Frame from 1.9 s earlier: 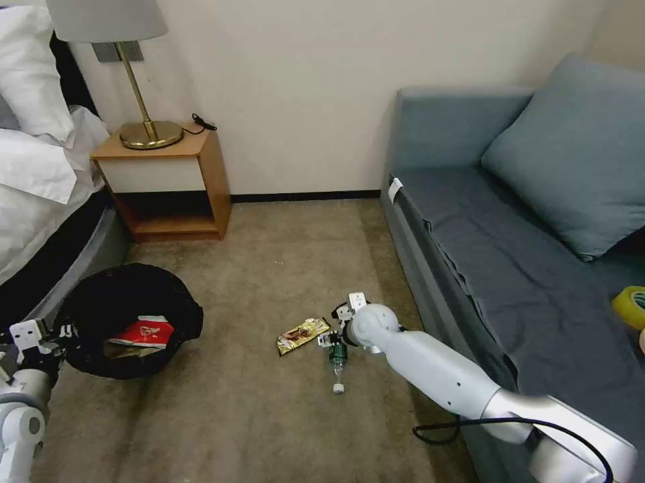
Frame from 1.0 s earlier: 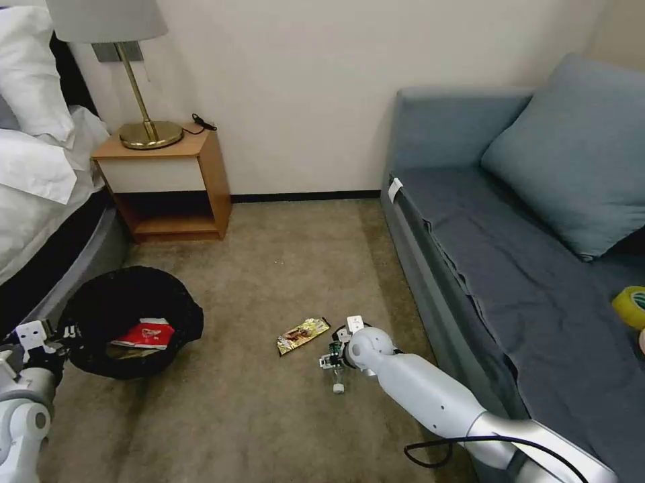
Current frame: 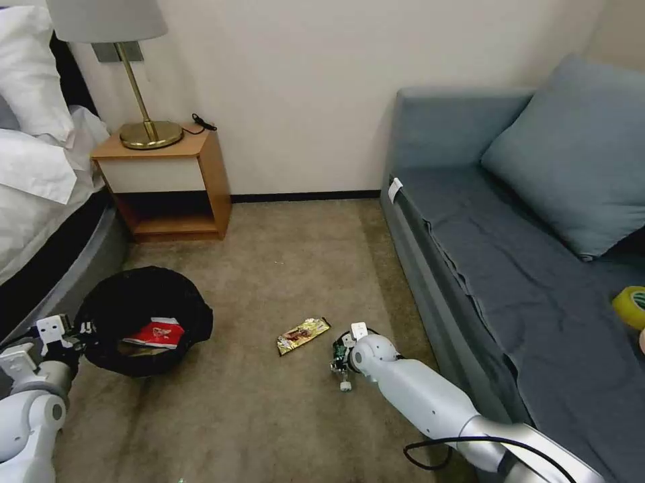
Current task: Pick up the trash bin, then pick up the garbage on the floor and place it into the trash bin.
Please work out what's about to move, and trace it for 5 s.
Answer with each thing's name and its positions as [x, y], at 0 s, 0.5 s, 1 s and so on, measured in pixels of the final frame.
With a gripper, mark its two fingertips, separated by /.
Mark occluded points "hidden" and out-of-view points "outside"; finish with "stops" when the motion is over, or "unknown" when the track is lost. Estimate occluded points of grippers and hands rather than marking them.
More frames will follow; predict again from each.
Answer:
trash bin with black liner: [142, 321] [146, 320] [155, 315] [165, 315] [174, 315] [173, 312] [172, 310] [166, 311] [167, 314] [166, 316] [180, 315]
plastic bottle with green label: [342, 358] [343, 357] [347, 278] [250, 274] [153, 271] [159, 301] [164, 331] [163, 335] [161, 338] [162, 341] [177, 339]
robot's left gripper: [91, 315]/[92, 314] [94, 314]/[96, 313] [105, 308]/[107, 307] [129, 306]/[131, 306] [133, 307]/[135, 306] [130, 304]/[132, 304] [126, 302]/[128, 301] [115, 305]/[116, 305] [117, 306]/[118, 306] [115, 310]/[117, 309] [130, 307]/[132, 307]
robot's right gripper: [353, 364]/[334, 367] [346, 364]/[339, 365] [347, 278]/[339, 279] [213, 230]/[203, 236] [164, 285]/[155, 293] [181, 298]/[161, 317] [204, 268]/[170, 300] [279, 169]/[242, 195] [386, 173]/[344, 193] [451, 193]/[400, 209] [507, 244]/[450, 255]

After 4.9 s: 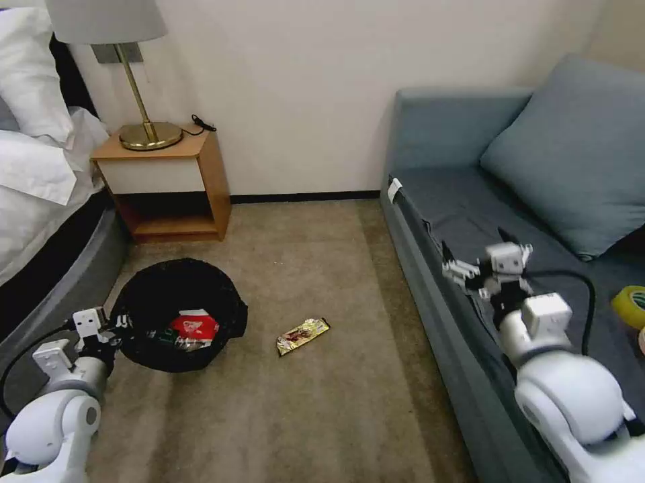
trash bin with black liner: [178, 315] [188, 314] [169, 315] [163, 315] [158, 315] [153, 316] [149, 316] [145, 317] [141, 318] [138, 319] [131, 323]
plastic bottle with green label: [175, 339] [185, 339] [168, 339] [161, 340] [156, 340] [151, 341] [147, 341] [143, 342] [138, 342] [135, 343] [127, 348]
gold snack wrapper: [302, 335] [302, 335] [302, 335] [302, 335] [302, 344] [302, 352] [301, 362] [301, 375] [300, 388] stops
robot's left gripper: [125, 307]/[127, 306] [138, 306]/[139, 306] [118, 309]/[120, 309] [110, 309]/[112, 309] [103, 310]/[105, 309] [98, 311]/[100, 310] [96, 311]/[97, 310] [93, 311]/[95, 311] [86, 313]/[88, 313] [84, 313]/[86, 312] [67, 320]/[69, 320]
robot's right gripper: [500, 227]/[443, 240] [518, 261]/[459, 272] [509, 259]/[451, 271] [502, 267]/[446, 279] [500, 270]/[444, 283] [500, 270]/[443, 283] [496, 270]/[440, 285] [491, 268]/[436, 283] [469, 248]/[419, 264] [365, 274]/[332, 292] [335, 337]/[304, 340]

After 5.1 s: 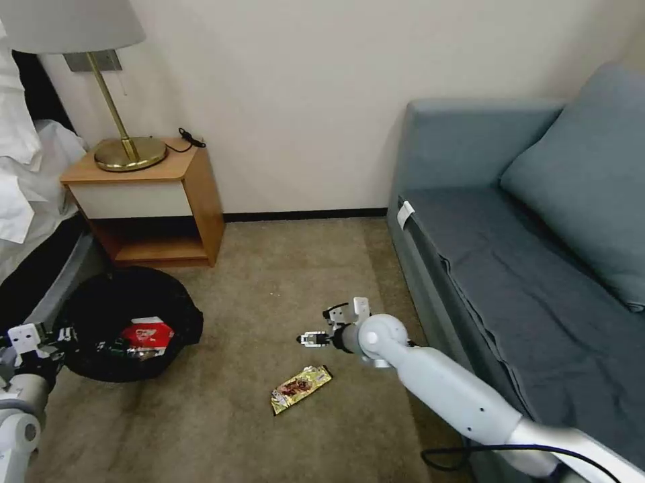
trash bin with black liner: [129, 324] [138, 323] [137, 324] [139, 326] [142, 328] [144, 328] [143, 330] [139, 331] [136, 331] [138, 330] [143, 329]
plastic bottle with green label: [125, 349] [136, 347] [135, 348] [137, 350] [142, 352] [143, 353] [141, 354] [138, 355] [135, 355] [137, 354] [141, 353]
robot's left gripper: [72, 318]/[74, 317] [85, 317]/[87, 317] [83, 318]/[85, 318] [86, 320]/[88, 319] [90, 321]/[92, 321] [92, 322]/[94, 321] [90, 324]/[92, 323] stops
robot's right gripper: [329, 340]/[298, 340] [333, 365]/[302, 366] [336, 368]/[306, 371] [338, 369]/[308, 372] [338, 374]/[309, 377] [334, 377]/[304, 381] [332, 377]/[302, 381] [327, 377]/[306, 380] [317, 382]/[313, 383] [316, 380]/[316, 380] [318, 374]/[318, 374]

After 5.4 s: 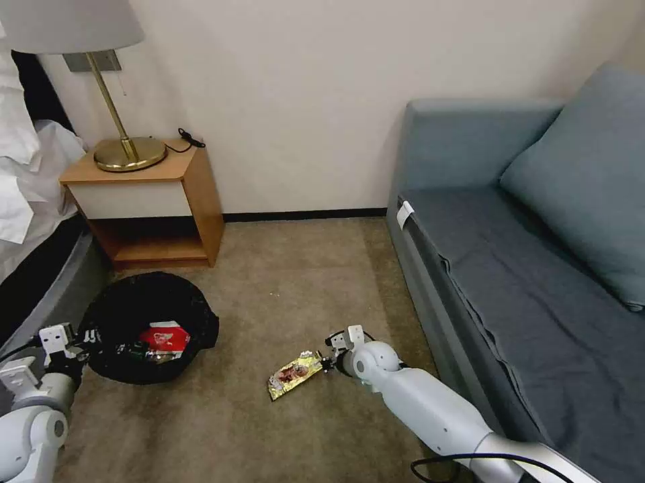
trash bin with black liner: [147, 328] [154, 326] [182, 322] [217, 324] [252, 330] [270, 329] [283, 330] [283, 331] [276, 330] [267, 330] [254, 335]
plastic bottle with green label: [145, 352] [151, 350] [177, 346] [210, 347] [244, 351] [262, 351] [275, 352] [274, 352] [267, 350] [259, 353] [246, 357]
gold snack wrapper: [295, 374] [314, 347] [341, 304] [350, 258] [317, 231] [300, 274] [288, 306] [288, 330] [291, 352] [285, 350] [273, 351]
robot's left gripper: [95, 321]/[97, 320] [102, 317]/[104, 317] [136, 315]/[138, 314] [173, 311]/[174, 310] [212, 312]/[214, 312] [232, 310]/[234, 310] [240, 311]/[241, 311] [240, 312]/[241, 312] [233, 312]/[235, 311] [222, 319]/[223, 318] [207, 324]/[208, 324]
robot's right gripper: [323, 363]/[323, 363] [333, 339]/[333, 339] [366, 298]/[366, 298] [375, 262]/[375, 262] [344, 239]/[344, 239] [318, 286]/[318, 286] [318, 310]/[318, 310] [305, 319]/[302, 321] [318, 297]/[298, 313] [416, 226]/[375, 249] [489, 229]/[436, 240]

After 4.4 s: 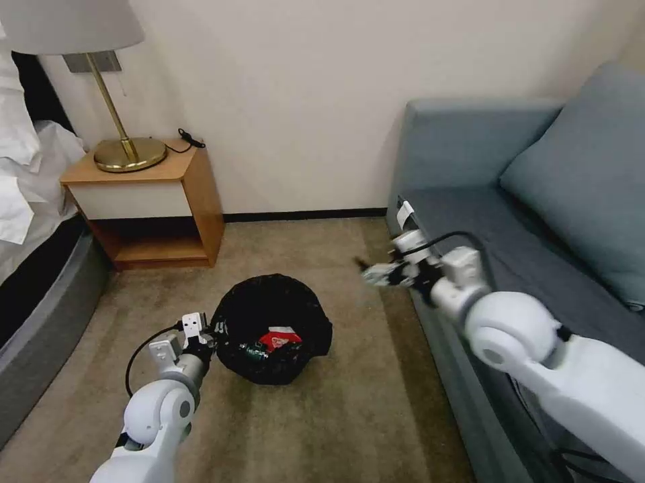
trash bin with black liner: [270, 329] [256, 334] [247, 338] [239, 341] [232, 344] stops
plastic bottle with green label: [262, 352] [249, 357] hidden hidden hidden hidden hidden hidden hidden hidden hidden
robot's left gripper: [226, 316]/[227, 316] [209, 322]/[210, 322] [195, 334]/[196, 334] [185, 341]/[192, 338] [164, 345]/[192, 332] [153, 316]/[196, 310] [179, 291]/[226, 295] [196, 293]/[242, 304] [178, 285]/[226, 285] [166, 281]/[218, 280] [165, 282]/[216, 280]
robot's right gripper: [387, 243]/[350, 265] [482, 217]/[430, 231] [516, 253]/[459, 260] [520, 266]/[461, 272] [524, 274]/[464, 279] [528, 283]/[468, 286] [542, 295]/[482, 292] stops

